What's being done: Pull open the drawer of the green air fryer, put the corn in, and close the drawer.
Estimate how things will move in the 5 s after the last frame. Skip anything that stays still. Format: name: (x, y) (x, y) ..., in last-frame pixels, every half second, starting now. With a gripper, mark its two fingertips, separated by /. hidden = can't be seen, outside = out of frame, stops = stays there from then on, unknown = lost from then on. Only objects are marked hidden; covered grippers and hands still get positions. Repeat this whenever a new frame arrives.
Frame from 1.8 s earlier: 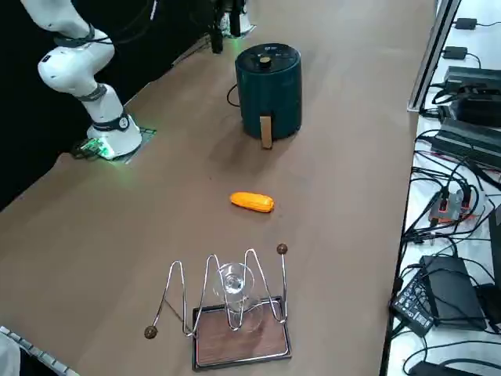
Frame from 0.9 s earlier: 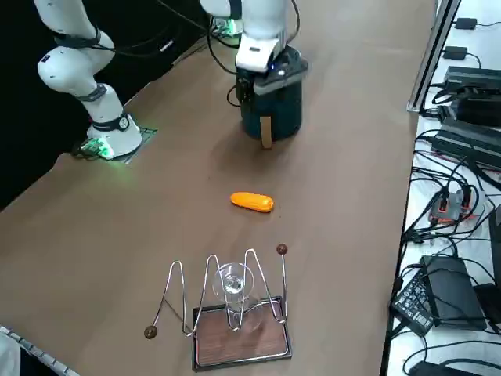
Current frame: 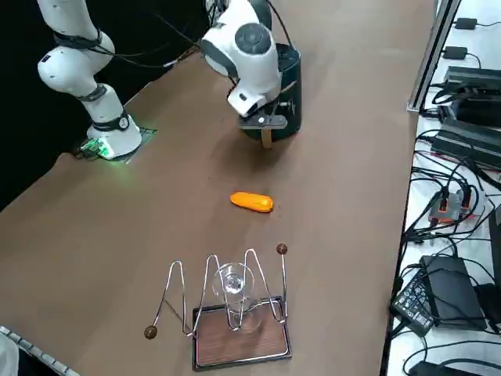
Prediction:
green air fryer drawer with wooden handle: (269, 120) (269, 120) (269, 120) (269, 121) (269, 123) (268, 125) (267, 130) (266, 136) (265, 140) stops
gripper: (261, 125)/(289, 125) (259, 126)/(285, 127) (257, 125)/(282, 126) (259, 123)/(282, 124) (265, 124)/(278, 125) (264, 127)/(277, 128) (260, 136)/(274, 137) (257, 143)/(271, 145) (255, 147)/(270, 148) (249, 144)/(277, 147) (239, 153)/(269, 152)

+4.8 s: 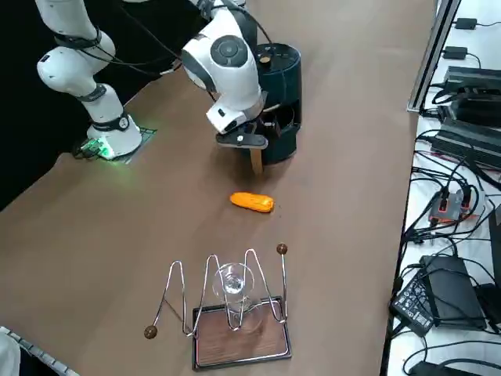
yellow corn cob: (252, 201) (252, 201) (252, 201) (252, 201) (253, 193) (254, 185) (254, 176) (257, 151) (259, 127) (260, 111) (260, 123)
gripper: (246, 145)/(275, 147) (235, 162)/(265, 154) (239, 179)/(261, 159) (246, 200)/(260, 176) (252, 215)/(265, 192) (254, 216)/(265, 196) (258, 192)/(265, 178) (252, 138)/(259, 123) (262, 118)/(269, 105) (264, 121)/(271, 107) (263, 124)/(274, 103)

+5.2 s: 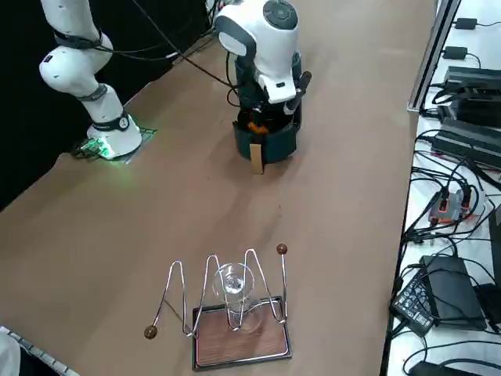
green air fryer drawer with wooden handle: (265, 142) (265, 142) (265, 142) (265, 142) (265, 142) (265, 142) (265, 142) (265, 141) (266, 138) (267, 135) (268, 132)
gripper: (263, 127)/(276, 104) (246, 145)/(272, 127) (239, 157)/(269, 151) (249, 155)/(278, 155) (247, 157)/(276, 159) (249, 155)/(278, 156) (251, 156)/(279, 156) (253, 157)/(276, 158) (258, 153)/(271, 154) (259, 147)/(273, 147) (261, 142)/(274, 142)

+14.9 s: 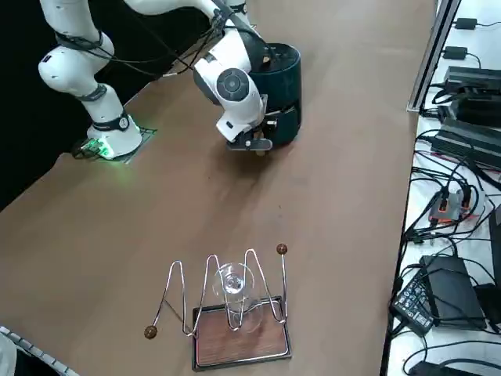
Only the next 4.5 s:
gripper: (259, 136)/(272, 136) (257, 140)/(270, 140) (259, 137)/(271, 137) (262, 133)/(274, 133) (264, 131)/(276, 131) (265, 130)/(277, 130) (264, 124)/(285, 122) (267, 122)/(294, 118) (261, 110)/(291, 102) (247, 96)/(278, 81)

